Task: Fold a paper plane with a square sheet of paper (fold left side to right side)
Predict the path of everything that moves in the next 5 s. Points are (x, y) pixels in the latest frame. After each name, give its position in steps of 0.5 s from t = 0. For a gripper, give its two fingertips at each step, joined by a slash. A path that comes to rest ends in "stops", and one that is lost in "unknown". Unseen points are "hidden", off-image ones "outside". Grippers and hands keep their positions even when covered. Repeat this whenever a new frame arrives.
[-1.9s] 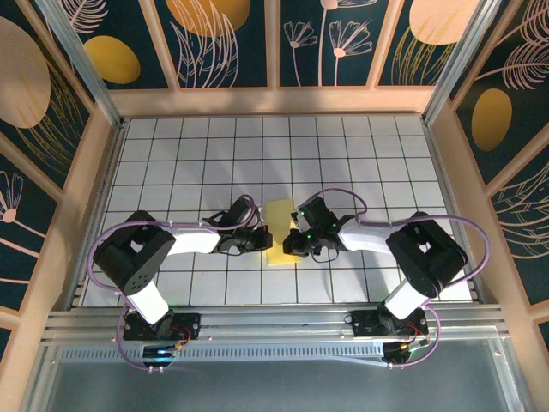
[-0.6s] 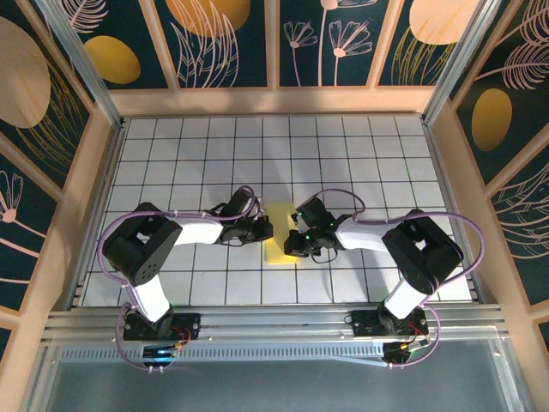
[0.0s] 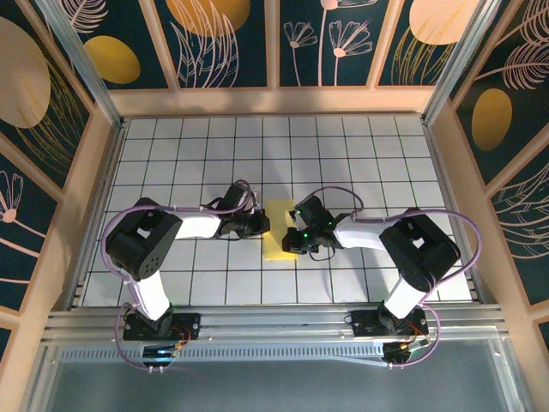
robot's left gripper: (268, 227)/(268, 227) (259, 215)/(259, 214) (246, 212)/(246, 212) (267, 224)/(267, 223) (276, 214)/(276, 214) (271, 214)/(271, 214) (267, 211)/(267, 211) (260, 196)/(260, 196) (254, 205)/(254, 204) (269, 212)/(269, 212) (269, 212)/(269, 212)

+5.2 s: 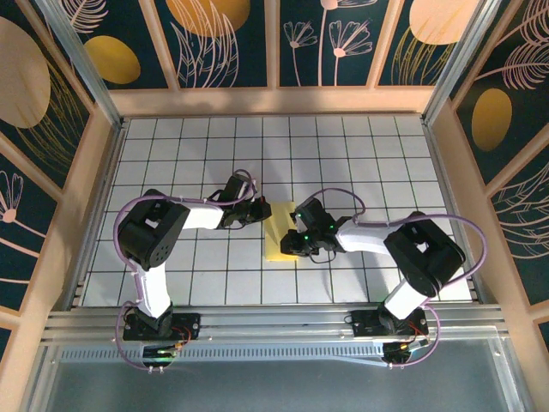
robot's left gripper: (269, 212)/(269, 212) (269, 212)/(269, 212) (269, 212)/(269, 212) (269, 212)/(269, 212) (269, 212)/(269, 212) (269, 212)/(269, 212) (269, 212)/(269, 212) (268, 212)/(270, 212) (257, 192)/(265, 192) (277, 242)/(288, 250) (290, 242)/(303, 254)
robot's right gripper: (282, 250)/(287, 251) (297, 243)/(308, 247) (293, 258)/(302, 262) (290, 255)/(299, 259) (289, 250)/(297, 254) (288, 242)/(295, 246) (291, 235)/(297, 239) (292, 235)/(293, 235) (292, 232)/(292, 232) stops

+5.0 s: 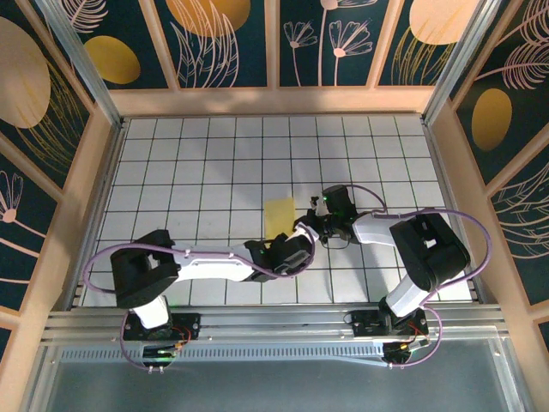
robot's left gripper: (290, 242)/(303, 254) (291, 246)/(291, 246) (294, 246)/(295, 246) (287, 243)/(287, 243) (287, 245)/(287, 245) (283, 244)/(283, 244) (276, 242)/(276, 242) (274, 239)/(275, 240) (271, 236)/(271, 236) stops
robot's right gripper: (292, 231)/(292, 231) (291, 230)/(291, 230) (294, 211)/(301, 216) (314, 225)/(314, 225) (294, 254)/(294, 254) stops

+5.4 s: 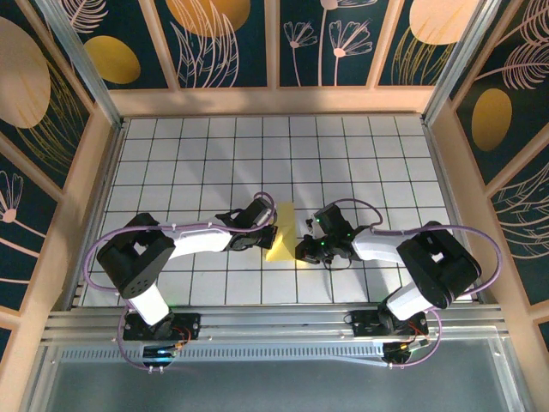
robot's left gripper: (268, 234)/(269, 234) (267, 235)/(267, 235) (268, 235)/(268, 235) (270, 233)/(270, 233) (270, 233)/(271, 233) (271, 233)/(271, 233) (271, 233)/(271, 233) (271, 233)/(271, 233) (262, 226)/(270, 228) (272, 246)/(272, 246) (279, 248)/(279, 248)
robot's right gripper: (296, 257)/(296, 258) (296, 257)/(296, 258) (296, 257)/(296, 257) (292, 239)/(292, 240) (283, 230)/(283, 230) (282, 233)/(282, 233) (282, 234)/(282, 234) stops

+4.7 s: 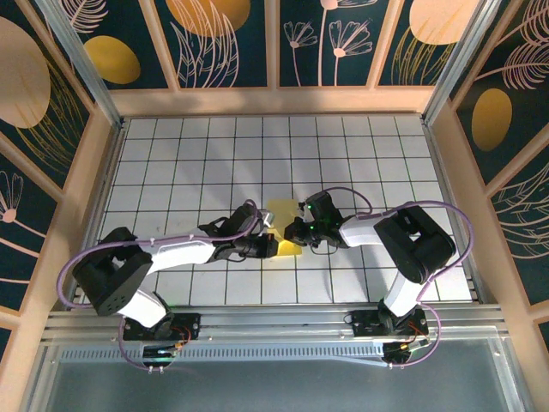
robot's right gripper: (284, 238)/(284, 238) (284, 238)/(284, 238) (284, 238)/(284, 238) (284, 238)/(284, 238) (282, 230)/(282, 231) (280, 235)/(280, 235) (285, 235)/(285, 235) (301, 223)/(302, 223) (297, 217)/(297, 217) (286, 230)/(286, 230) (290, 231)/(290, 231)

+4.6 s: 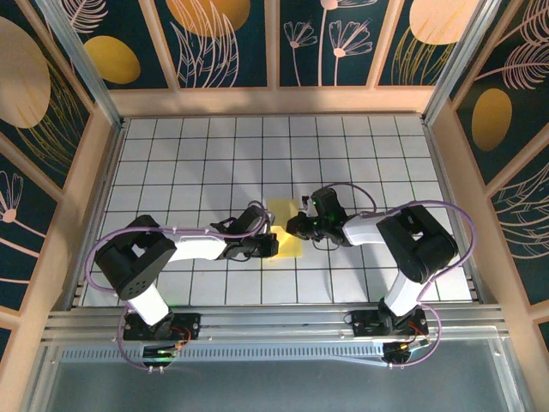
robot's left gripper: (275, 249)/(275, 249) (280, 245)/(280, 245) (287, 241)/(287, 241) (285, 241)/(286, 241) (285, 242)/(286, 242) (280, 247)/(280, 247) (274, 251)/(274, 251) (274, 250)/(274, 250) (273, 253)/(274, 253) (274, 253)/(274, 253) (267, 258)/(267, 258)

